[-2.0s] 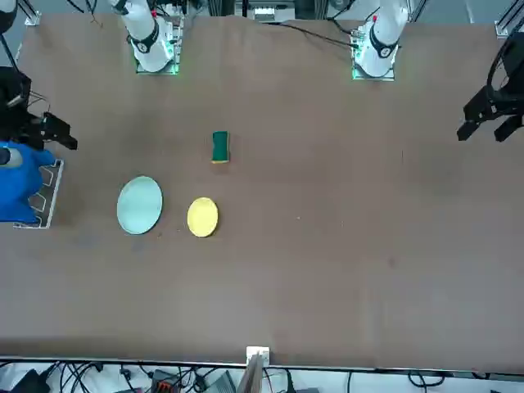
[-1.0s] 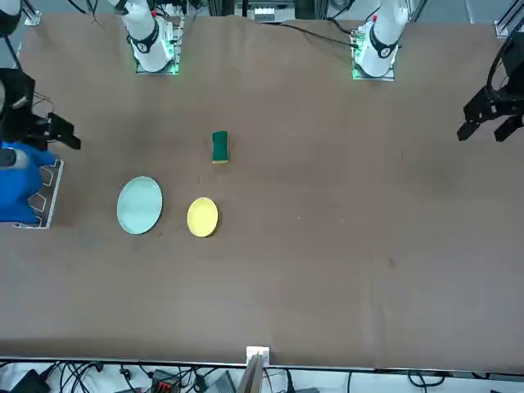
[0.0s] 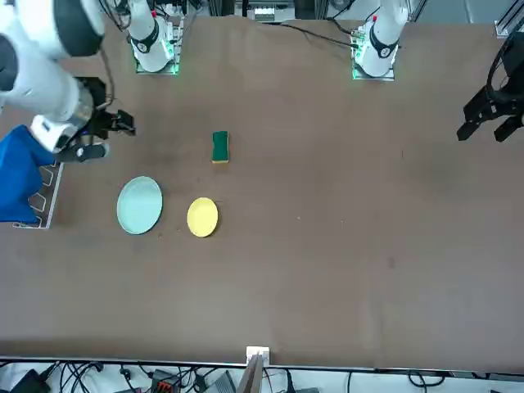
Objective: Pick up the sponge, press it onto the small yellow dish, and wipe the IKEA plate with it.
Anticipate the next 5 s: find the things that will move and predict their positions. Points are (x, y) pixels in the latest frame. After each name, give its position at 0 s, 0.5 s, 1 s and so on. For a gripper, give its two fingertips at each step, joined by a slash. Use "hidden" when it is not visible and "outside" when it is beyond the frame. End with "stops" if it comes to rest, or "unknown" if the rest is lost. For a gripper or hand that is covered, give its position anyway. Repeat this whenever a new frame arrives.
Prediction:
left gripper: (111, 133)/(133, 133) (142, 133)/(164, 134) (173, 143)/(194, 145) (201, 144)/(222, 145) (207, 143)/(227, 143) (208, 143)/(228, 143) (210, 146)/(232, 146) (210, 147)/(232, 147) (214, 147)/(228, 147) (215, 148)/(226, 148) (212, 152)/(223, 152)

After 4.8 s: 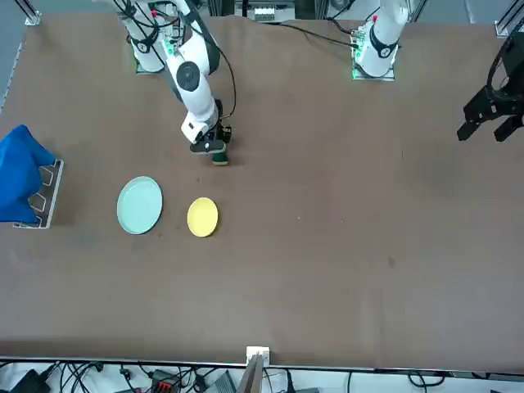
green and yellow sponge: (219, 149) (215, 157) (205, 176) (200, 190) (202, 199) (203, 208) (202, 213) (202, 216) stops
left gripper: (215, 148)/(225, 148) (210, 156)/(220, 156) (200, 175)/(210, 175) (195, 189)/(206, 189) (197, 198)/(207, 198) (198, 207)/(208, 207) (197, 212)/(208, 212) (197, 215)/(208, 215) stops

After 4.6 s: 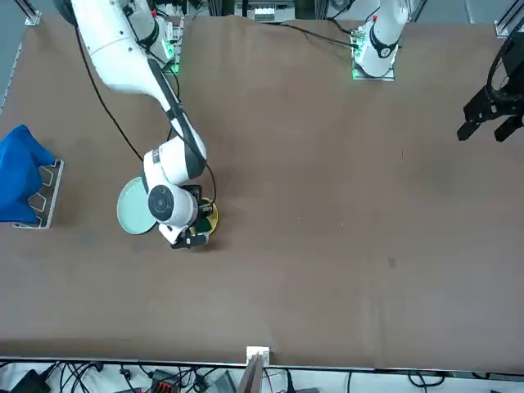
green and yellow sponge: (202, 219) (202, 219) (202, 219) (201, 219) (202, 220) (202, 220) (201, 218) (197, 209) stops
left gripper: (197, 218)/(208, 218) (197, 218)/(208, 218) (197, 218)/(207, 218) (196, 219)/(207, 219) (196, 219)/(207, 219) (196, 219)/(207, 219) (195, 217)/(206, 217) (192, 208)/(203, 207) stops

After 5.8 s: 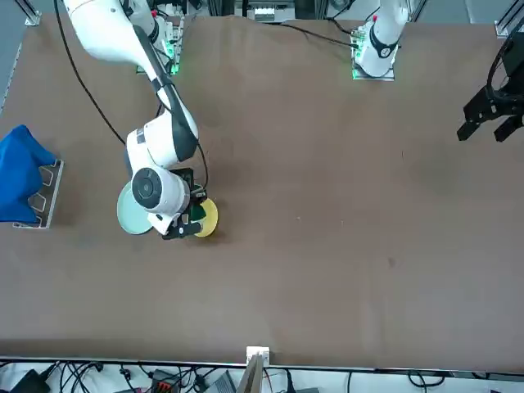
green and yellow sponge: (197, 206) (191, 207) (174, 203) (155, 198) (141, 193) (142, 190) (143, 192) (141, 194) (136, 196) (131, 200) (127, 206)
left gripper: (192, 205)/(203, 205) (186, 206)/(196, 205) (169, 202)/(180, 202) (150, 197)/(161, 197) (136, 192)/(147, 192) (138, 189)/(148, 189) (138, 191)/(148, 191) (136, 194)/(147, 194) (131, 195)/(142, 195) (126, 200)/(136, 200) (122, 205)/(133, 205)

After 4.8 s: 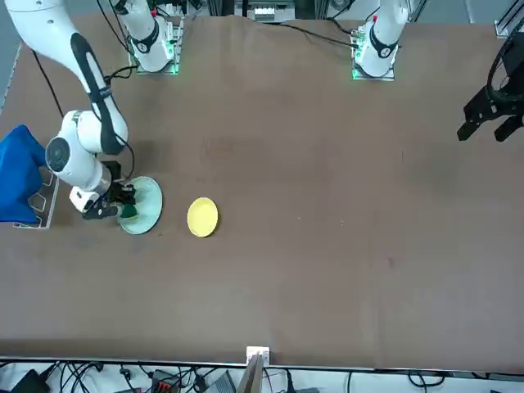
green and yellow sponge: (128, 203) (126, 209) (129, 215) (136, 218) (144, 217) (151, 213) (153, 205) (151, 197) (146, 194) (137, 194) (128, 194)
left gripper: (123, 202)/(133, 202) (121, 208)/(132, 208) (124, 214)/(134, 214) (131, 217)/(142, 217) (139, 216)/(150, 216) (146, 212)/(156, 212) (148, 204)/(159, 204) (146, 196)/(157, 196) (141, 193)/(152, 193) (132, 193)/(142, 193) (123, 193)/(133, 192)

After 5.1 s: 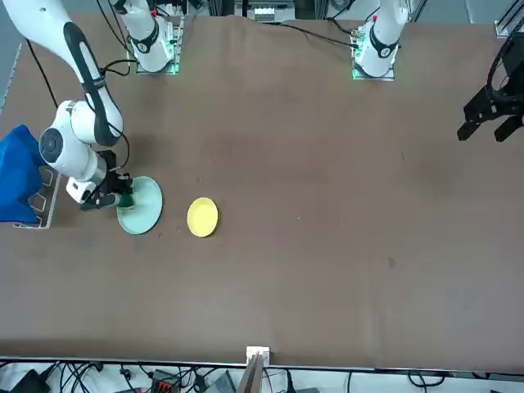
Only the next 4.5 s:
green and yellow sponge: (125, 194) (125, 203) (128, 211) (134, 217) (144, 216) (151, 212) (153, 204) (147, 196) (135, 195) (129, 198)
left gripper: (120, 193)/(131, 192) (120, 202)/(131, 201) (123, 211)/(134, 210) (129, 217)/(140, 216) (139, 215)/(149, 214) (146, 211)/(157, 211) (148, 203)/(158, 201) (142, 196)/(153, 194) (130, 194)/(141, 192) (124, 197)/(135, 195)

